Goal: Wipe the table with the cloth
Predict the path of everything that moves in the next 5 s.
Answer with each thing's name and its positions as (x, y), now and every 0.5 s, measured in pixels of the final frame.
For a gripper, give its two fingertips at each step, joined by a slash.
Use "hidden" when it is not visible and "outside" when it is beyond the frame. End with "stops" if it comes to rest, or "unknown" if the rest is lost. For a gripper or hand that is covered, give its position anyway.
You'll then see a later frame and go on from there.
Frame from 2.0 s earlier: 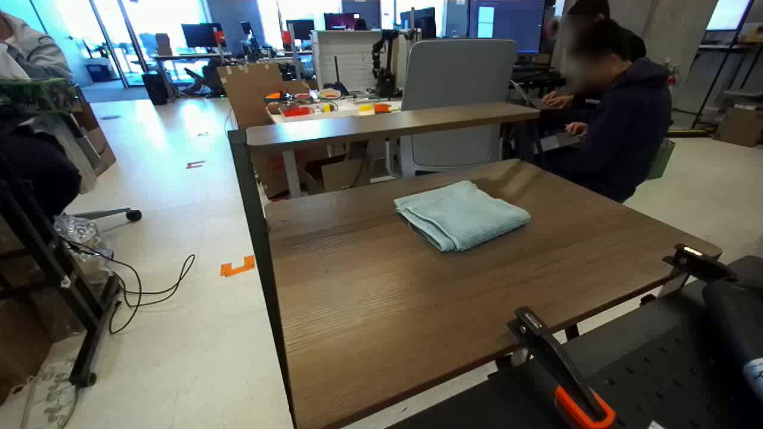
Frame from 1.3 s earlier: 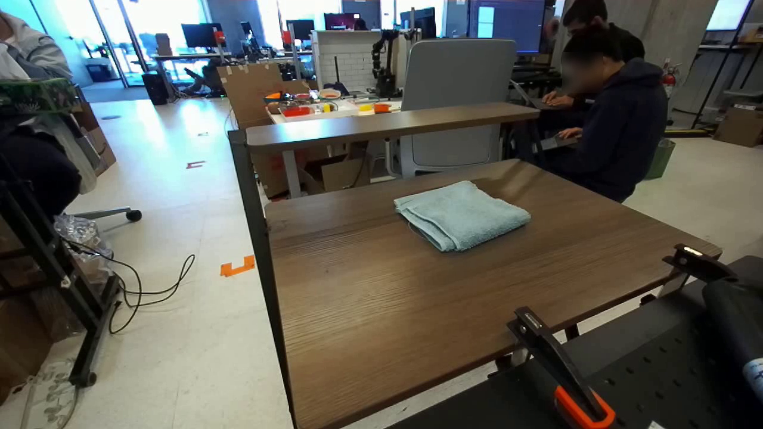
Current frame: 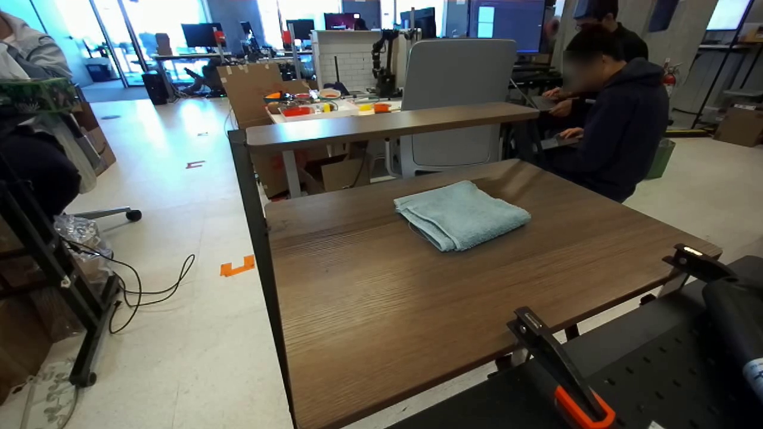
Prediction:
light blue folded cloth: (461, 214) (461, 214) (461, 214) (461, 214) (461, 214) (461, 214) (461, 214) (461, 215) (459, 221) (456, 227) (444, 239)
gripper: (655, 33)/(586, 23) (653, 68)/(591, 64) (577, 101)/(518, 87) (508, 162)/(454, 160) (518, 181)/(466, 185) (518, 185)/(467, 189) (506, 194)/(456, 198) (480, 209)/(431, 210) (477, 215)/(430, 215) (473, 214)/(427, 213) (462, 239)/(411, 251)

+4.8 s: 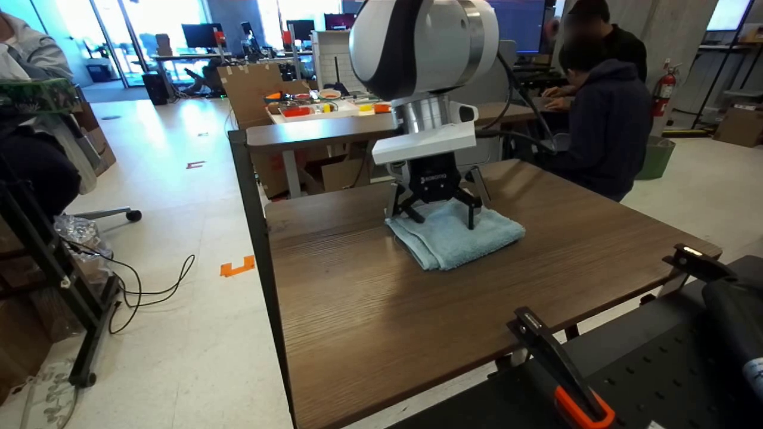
light blue folded cloth: (454, 231) (430, 250) (406, 269) (379, 270) (334, 260) (335, 248) (381, 245) (407, 247) (430, 230) (458, 214) (470, 204)
gripper: (472, 230)/(422, 236) (435, 252)/(381, 272) (417, 260)/(361, 283) (410, 256)/(355, 278) (351, 246)/(297, 259) (353, 245)/(304, 249) (402, 233)/(354, 241) (424, 238)/(375, 249) (442, 226)/(396, 234) (481, 212)/(441, 214) (484, 213)/(444, 214)

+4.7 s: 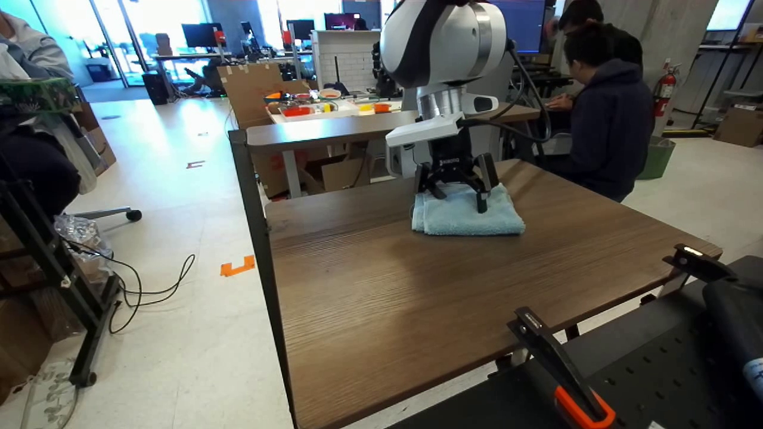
light blue folded cloth: (467, 210) (471, 201) (474, 192) (501, 190) (543, 194) (543, 206) (514, 224) (484, 240) (461, 239) (472, 221) (492, 216)
gripper: (483, 212)/(443, 213) (484, 213)/(444, 214) (485, 201)/(452, 197) (510, 199)/(482, 186) (566, 201)/(533, 188) (593, 212)/(547, 202) (568, 229)/(517, 223) (493, 246)/(442, 244) (473, 243)/(423, 242) (485, 227)/(438, 222) (528, 201)/(477, 197)

